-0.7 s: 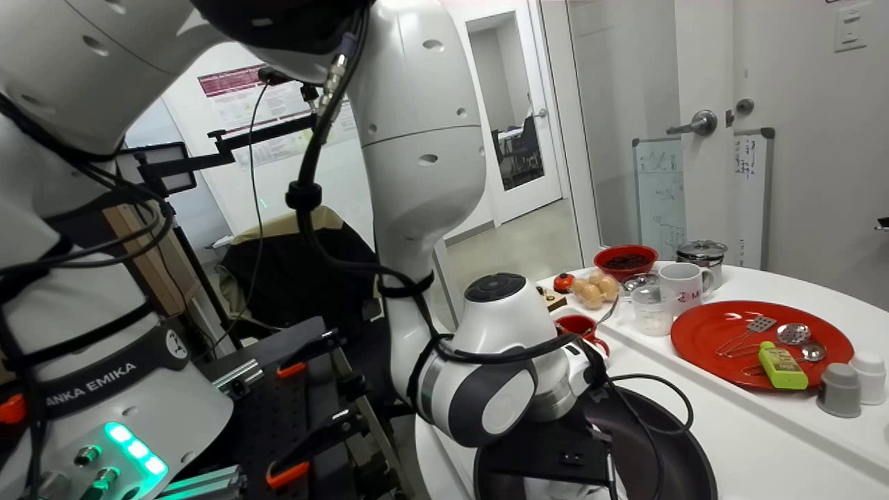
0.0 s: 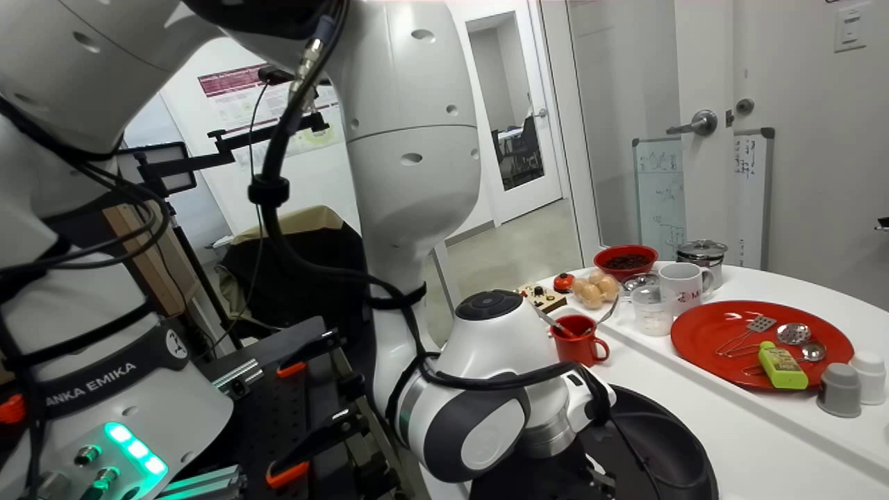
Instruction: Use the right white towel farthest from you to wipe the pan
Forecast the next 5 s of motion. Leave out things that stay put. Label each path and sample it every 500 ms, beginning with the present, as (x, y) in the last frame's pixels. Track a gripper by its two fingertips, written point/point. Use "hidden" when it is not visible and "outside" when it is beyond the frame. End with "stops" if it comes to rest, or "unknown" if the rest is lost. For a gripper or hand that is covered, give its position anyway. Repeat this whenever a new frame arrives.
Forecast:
white towel: hidden hidden hidden (588, 491) (600, 481) (608, 469) hidden hidden hidden hidden (679, 481)
black frying pan: (590, 464) (594, 464) (597, 464) (597, 464) (597, 464) (600, 464) (607, 463) (615, 463) (622, 461) (628, 460) (635, 458)
gripper: outside outside (601, 493)/(596, 493) (613, 480)/(608, 480) (614, 461)/(609, 461) (620, 435)/(616, 434) (638, 439)/(633, 439) (693, 489)/(687, 487) outside outside (683, 461)/(677, 459)

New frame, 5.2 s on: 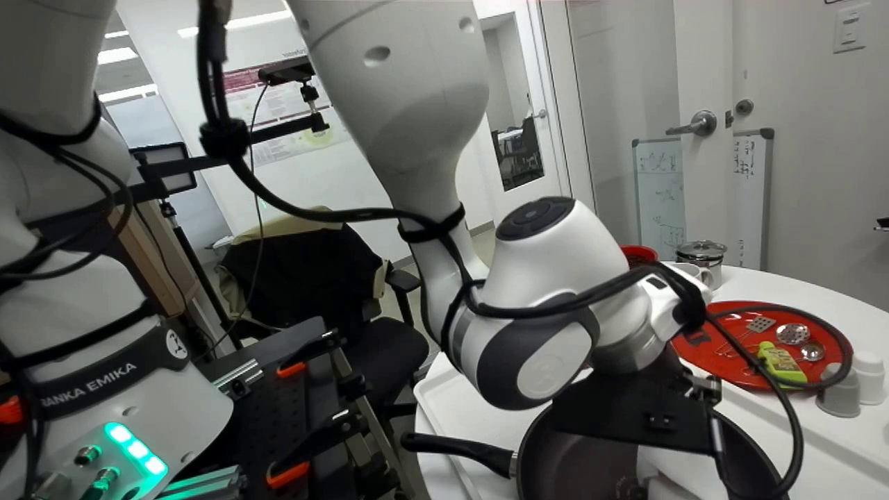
white towel: (679, 481) (594, 451) (509, 422) (441, 397) (457, 384) (481, 369) (493, 367) (502, 375) (511, 383) stops
gripper: (684, 421)/(677, 420) (591, 369)/(586, 369) (477, 364)/(473, 365) (430, 357)/(426, 358) (438, 339)/(435, 340) (473, 326)/(470, 326) (484, 322)/(481, 322) (488, 322)/(485, 321) (500, 323)/(477, 320) (507, 323)/(470, 317) (492, 327)/(455, 322)

